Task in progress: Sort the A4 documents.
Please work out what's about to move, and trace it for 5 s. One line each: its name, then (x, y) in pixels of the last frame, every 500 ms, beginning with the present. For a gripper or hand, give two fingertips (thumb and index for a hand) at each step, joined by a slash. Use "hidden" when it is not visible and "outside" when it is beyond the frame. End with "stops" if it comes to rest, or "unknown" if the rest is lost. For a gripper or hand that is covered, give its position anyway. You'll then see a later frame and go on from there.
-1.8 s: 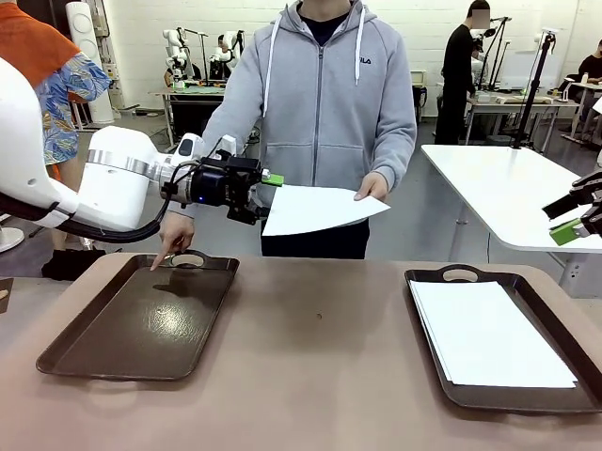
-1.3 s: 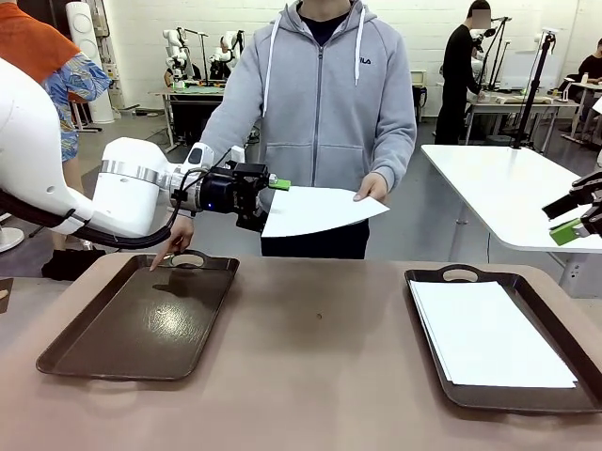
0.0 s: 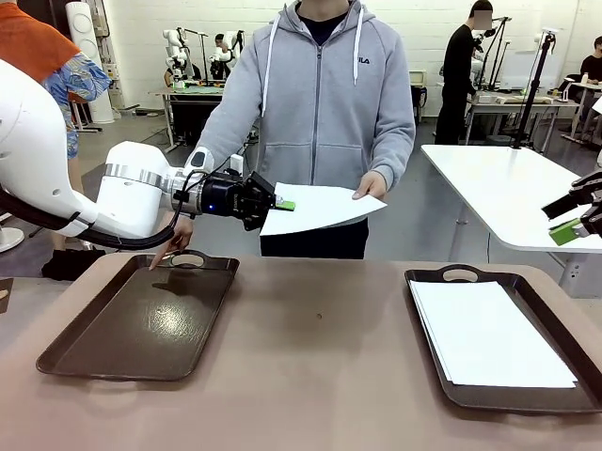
white A4 sheet: (317, 208) (317, 216) (317, 223) (315, 228) (307, 239) (277, 251) (225, 270) (190, 283) (183, 292) (172, 299) (162, 305)
hand on the left: (181, 250)/(150, 270) (181, 250)/(150, 269) (182, 250)/(151, 268) (183, 249)/(154, 268) (184, 248)/(155, 267) (184, 250)/(156, 269) (179, 244)/(154, 264) (185, 238)/(161, 257) (189, 236)/(164, 253) (190, 236)/(163, 252) (186, 239)/(163, 252)
hand on the right: (353, 198)/(366, 201) (352, 195)/(365, 200) (358, 190)/(366, 197) (364, 190)/(368, 199) (372, 207)/(372, 212) (367, 247)/(372, 249) (362, 254)/(367, 257) stops
robot's left gripper: (293, 204)/(292, 209) (289, 208)/(289, 209) (289, 207)/(289, 208) (289, 207)/(289, 208) (289, 208)/(289, 208) (268, 214)/(268, 214) (221, 229)/(221, 229) (184, 251)/(184, 251) (180, 262)/(180, 262) (161, 269)/(161, 269) (148, 277)/(148, 277)

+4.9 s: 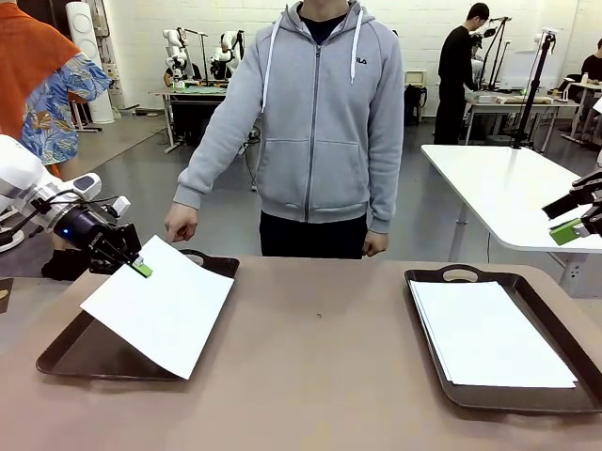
hand on the left: (186, 239)/(163, 252) (186, 239)/(164, 252) (186, 238)/(163, 252) (185, 238)/(160, 252) (185, 238)/(156, 255) (186, 238)/(156, 255) (232, 234)/(221, 234) (264, 235)/(258, 233) (256, 245)/(248, 244) stops
robot's left gripper: (149, 276)/(149, 276) (145, 282)/(145, 283) (143, 290)/(143, 290) (135, 293)/(135, 293) (142, 300)/(142, 300) (142, 298)/(133, 301) (147, 292)/(122, 299) (144, 285)/(112, 292) stops

